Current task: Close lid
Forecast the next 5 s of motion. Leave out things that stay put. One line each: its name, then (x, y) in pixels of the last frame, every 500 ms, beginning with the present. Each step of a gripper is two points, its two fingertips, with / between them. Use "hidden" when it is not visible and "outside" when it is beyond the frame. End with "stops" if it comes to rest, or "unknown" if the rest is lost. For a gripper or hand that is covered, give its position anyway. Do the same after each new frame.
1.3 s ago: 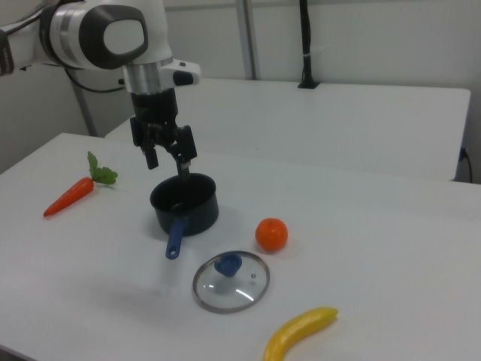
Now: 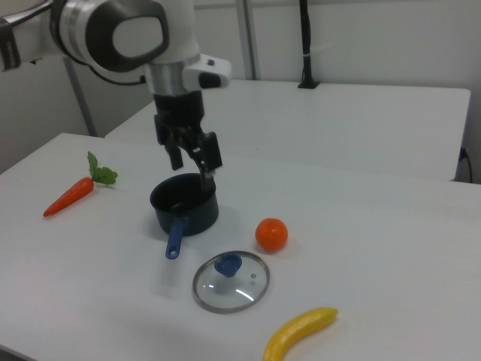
glass lid with blue knob: (231, 281) (231, 281) (231, 281) (231, 281) (231, 281) (232, 279) (234, 277) (226, 232) (213, 211) (196, 202) (180, 192)
gripper: (208, 186)/(180, 169) (233, 228)/(203, 209) (246, 261)/(217, 243) (252, 271)/(222, 256) (248, 275)/(218, 261) (243, 276)/(221, 266) (242, 273)/(223, 264) (236, 231)/(217, 220) (205, 194)/(191, 185) (182, 194)/(170, 185) (180, 190)/(169, 180)

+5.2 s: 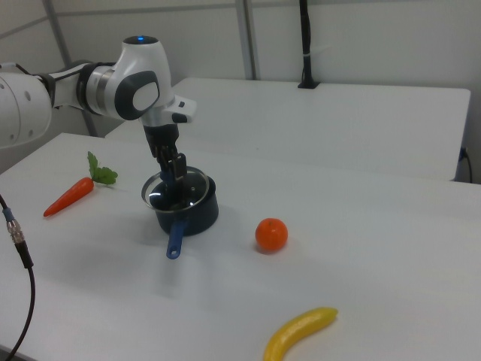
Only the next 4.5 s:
gripper: (179, 185)/(168, 176) (182, 183)/(171, 173) (182, 183)/(172, 173) (183, 186)/(172, 176) (183, 188)/(172, 178) (182, 194)/(169, 183) (178, 197)/(167, 187) (181, 184)/(165, 169) (191, 164)/(163, 152) (201, 167)/(170, 154)

